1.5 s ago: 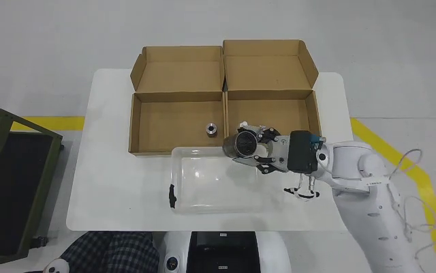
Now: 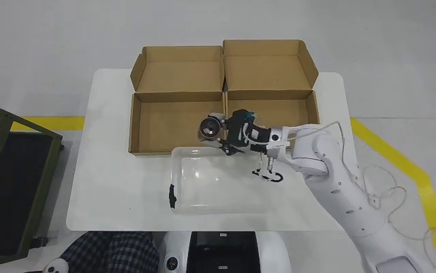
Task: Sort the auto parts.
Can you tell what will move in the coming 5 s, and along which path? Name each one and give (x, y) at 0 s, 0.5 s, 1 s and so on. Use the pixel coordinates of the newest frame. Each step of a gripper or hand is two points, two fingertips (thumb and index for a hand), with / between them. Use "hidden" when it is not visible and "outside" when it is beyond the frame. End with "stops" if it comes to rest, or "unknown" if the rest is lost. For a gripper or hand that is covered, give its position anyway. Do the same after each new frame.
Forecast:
dark metal cylindrical sleeve: (209, 129) (198, 125) (194, 124) (195, 127) (196, 128) (197, 130) stops
human hand: outside (58, 259)/(25, 270) (61, 255)/(31, 265) (64, 252)/(35, 262) (66, 252)/(37, 262) (69, 252)/(39, 262) (63, 258)/(33, 268) outside outside outside outside
robot's right gripper: (202, 142)/(208, 121) (190, 134)/(196, 116) (187, 131)/(195, 114) (186, 134)/(193, 118) (186, 134)/(193, 119) (187, 135)/(194, 120) (185, 141)/(197, 115) (180, 145)/(195, 105) (218, 146)/(240, 97) (266, 146)/(297, 108) (300, 152)/(339, 125)

